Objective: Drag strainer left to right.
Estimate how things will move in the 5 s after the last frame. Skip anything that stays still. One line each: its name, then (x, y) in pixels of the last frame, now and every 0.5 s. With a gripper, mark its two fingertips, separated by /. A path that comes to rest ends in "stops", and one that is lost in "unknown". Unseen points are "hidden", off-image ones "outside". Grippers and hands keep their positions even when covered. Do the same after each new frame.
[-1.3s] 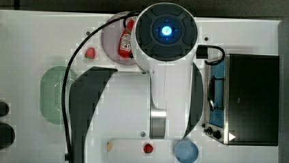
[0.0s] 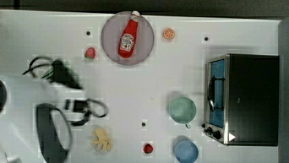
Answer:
green oval strainer: (61, 95) (61, 95) (61, 95) (67, 95) (73, 94) (97, 95) (121, 94) (144, 93) (153, 94) (156, 95) (156, 95)
robot gripper: (51, 98)/(68, 104) (51, 96)/(61, 103) (64, 96)/(70, 100) (73, 95)/(79, 99) (82, 95)/(89, 99) (106, 95)/(113, 97) (130, 93)/(137, 95) (152, 92)/(159, 93) (161, 93)/(168, 94) (160, 90)/(168, 91) (161, 91)/(173, 93)

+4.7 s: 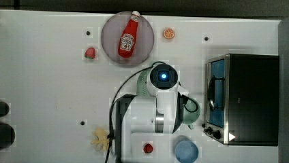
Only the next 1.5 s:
robot gripper: (156, 87)/(164, 88) (164, 95)/(180, 96) (187, 128)/(206, 129) (179, 93)/(199, 93)

